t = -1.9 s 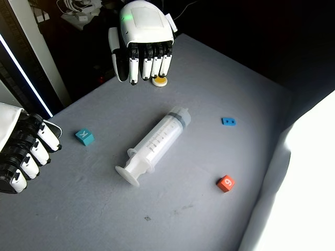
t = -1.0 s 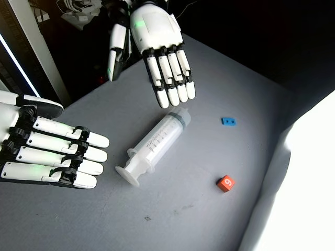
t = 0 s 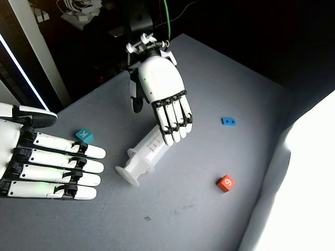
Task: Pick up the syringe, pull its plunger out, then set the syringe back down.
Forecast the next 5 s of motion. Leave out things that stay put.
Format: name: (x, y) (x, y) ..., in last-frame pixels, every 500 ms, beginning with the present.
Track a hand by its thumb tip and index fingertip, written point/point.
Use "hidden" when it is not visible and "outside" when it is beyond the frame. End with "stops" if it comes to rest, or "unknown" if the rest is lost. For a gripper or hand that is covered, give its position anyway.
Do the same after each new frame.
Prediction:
large clear plastic syringe: (155, 145) (155, 145) (152, 142) (151, 141) (148, 140) (140, 130) (146, 124) (149, 120) (151, 118) (151, 117) (145, 120)
left white robot hand: (57, 118)/(105, 154) (57, 117)/(106, 153) (56, 125)/(106, 153) (57, 124)/(106, 154) (58, 122)/(108, 154) (61, 119)/(115, 145) (79, 122)/(139, 141) (103, 130)/(165, 147) (121, 136)/(182, 151) (125, 137)/(174, 149) (117, 140)/(158, 153)
right white robot hand: (137, 112)/(170, 145) (139, 125)/(171, 155) (142, 136)/(174, 162) (141, 136)/(170, 159) (138, 135)/(163, 150) (131, 125)/(157, 144) (138, 114)/(166, 135) (141, 109)/(171, 130) (141, 108)/(172, 129) (141, 108)/(172, 129) (137, 108)/(168, 130)

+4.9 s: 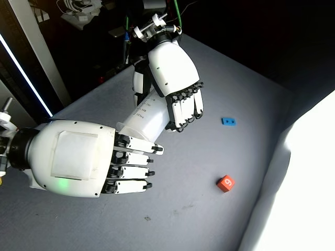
large clear plastic syringe: (147, 119) (135, 125) (122, 130) (109, 139) (104, 144) (104, 145) (118, 143) (132, 142) (138, 140) (136, 135) (142, 134)
left white robot hand: (121, 139)/(163, 151) (99, 146)/(136, 163) (77, 154)/(110, 175) (57, 164)/(87, 188) (44, 173)/(74, 200) (39, 176)/(69, 203) (33, 165)/(73, 201) (27, 153)/(77, 199) (24, 147)/(79, 197) (23, 150)/(79, 197) (25, 150)/(81, 193)
right white robot hand: (138, 108)/(169, 129) (132, 108)/(162, 131) (126, 107)/(154, 133) (122, 107)/(150, 134) (124, 106)/(153, 133) (127, 106)/(156, 131) (136, 106)/(164, 128) (144, 106)/(173, 126) (148, 106)/(175, 124) (145, 108)/(169, 124) (149, 111)/(172, 123)

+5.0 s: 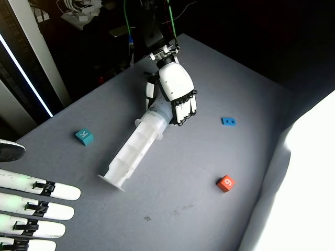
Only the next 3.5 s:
left white robot hand: (25, 150)/(81, 193) (25, 149)/(80, 193) (26, 153)/(81, 193) (24, 157)/(81, 192) (26, 156)/(74, 193) (27, 156)/(65, 193) (27, 161)/(42, 188) (27, 165)/(24, 185)
right white robot hand: (149, 111)/(172, 123) (146, 112)/(170, 124) (137, 117)/(178, 136) (132, 118)/(178, 138) (135, 111)/(174, 123) (135, 104)/(166, 109) (124, 93)/(145, 97) (115, 85)/(128, 87)

